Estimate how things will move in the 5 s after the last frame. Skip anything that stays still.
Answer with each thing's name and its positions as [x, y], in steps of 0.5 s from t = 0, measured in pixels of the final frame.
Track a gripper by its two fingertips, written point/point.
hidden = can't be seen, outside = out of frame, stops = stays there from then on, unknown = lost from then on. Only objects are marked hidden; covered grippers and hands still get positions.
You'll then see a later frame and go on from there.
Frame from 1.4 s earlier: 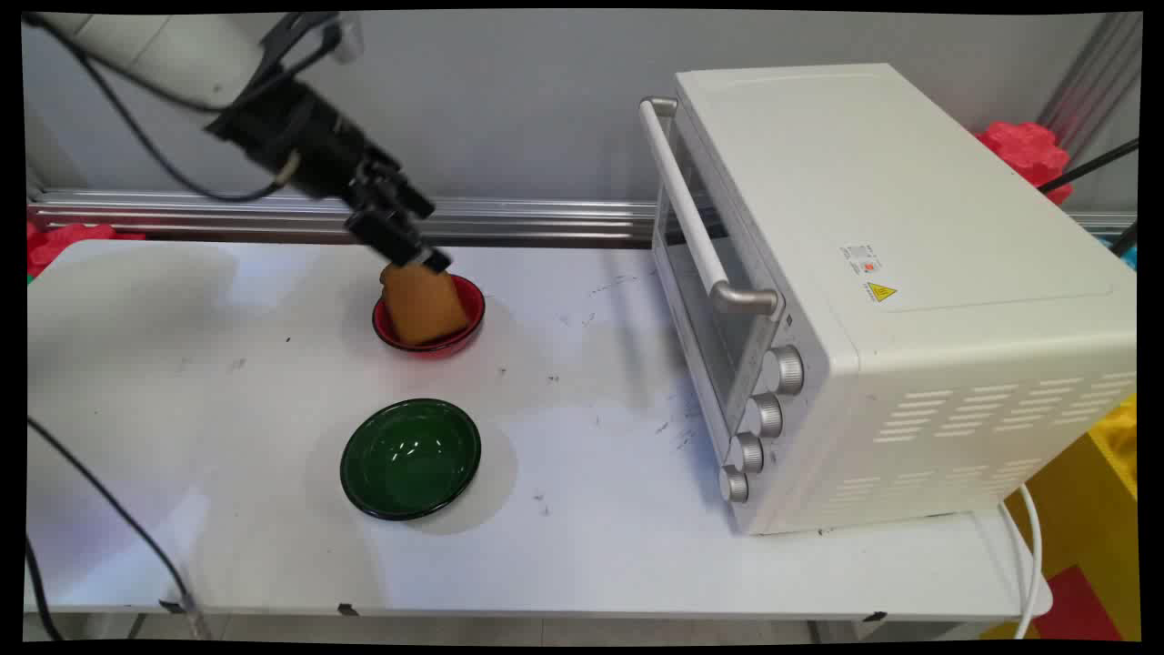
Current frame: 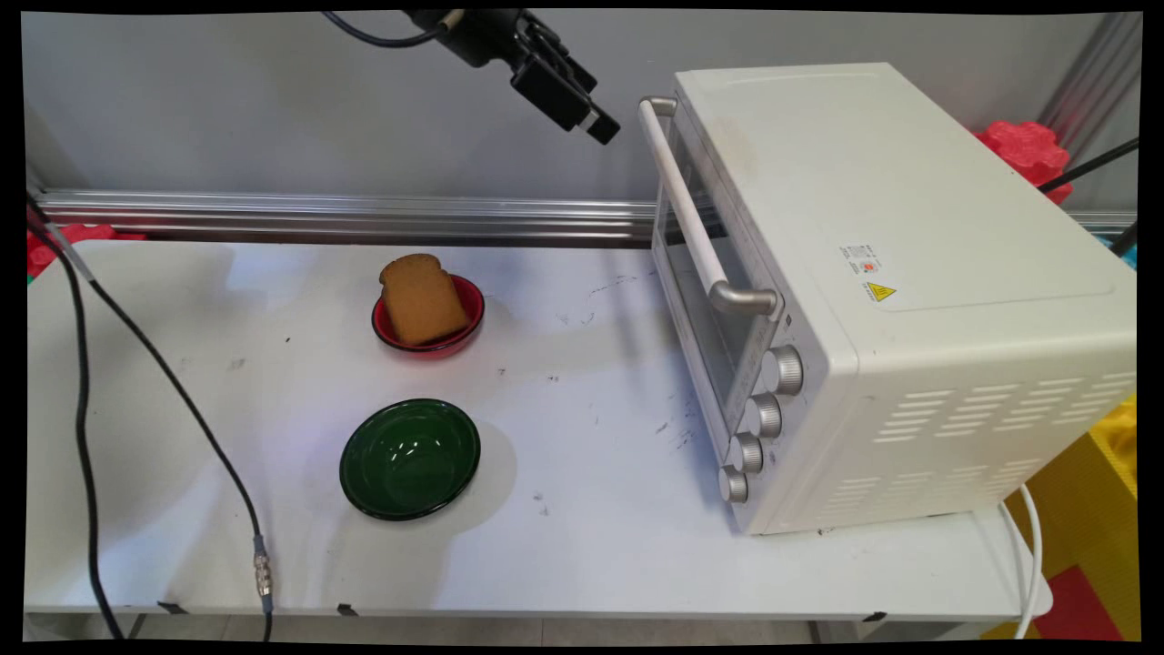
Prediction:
black robot gripper: [611, 135]/[591, 87] [622, 132]/[609, 89] [633, 128]/[623, 95] [645, 124]/[636, 103] [671, 144]/[658, 124] [688, 161]/[676, 139] [698, 169]/[686, 147] [702, 179]/[690, 157] [707, 187]/[695, 166] [692, 198]/[681, 176] [665, 214]/[656, 192]

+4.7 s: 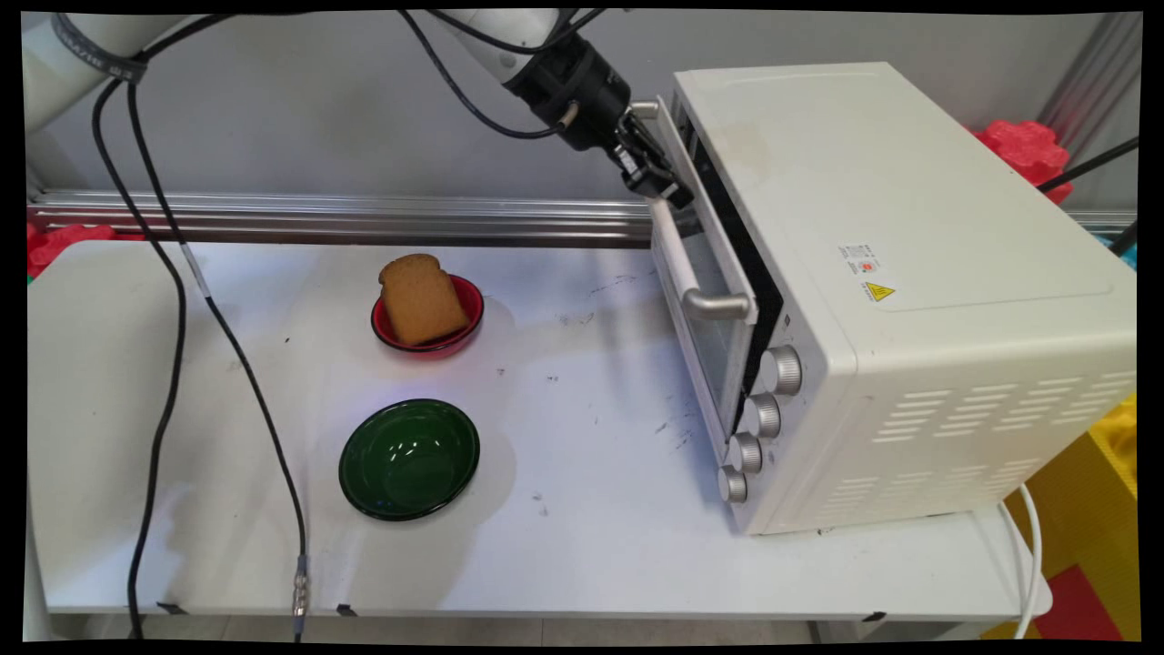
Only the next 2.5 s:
glass oven door with white handle: [695, 267] [675, 272] [649, 280] [632, 291] [617, 301] [607, 307]
black robot gripper: [687, 202]/[677, 180] [654, 220]/[645, 198] [613, 244]/[606, 222] [581, 263]/[575, 241] [557, 278]/[551, 256] [542, 293]/[536, 271]

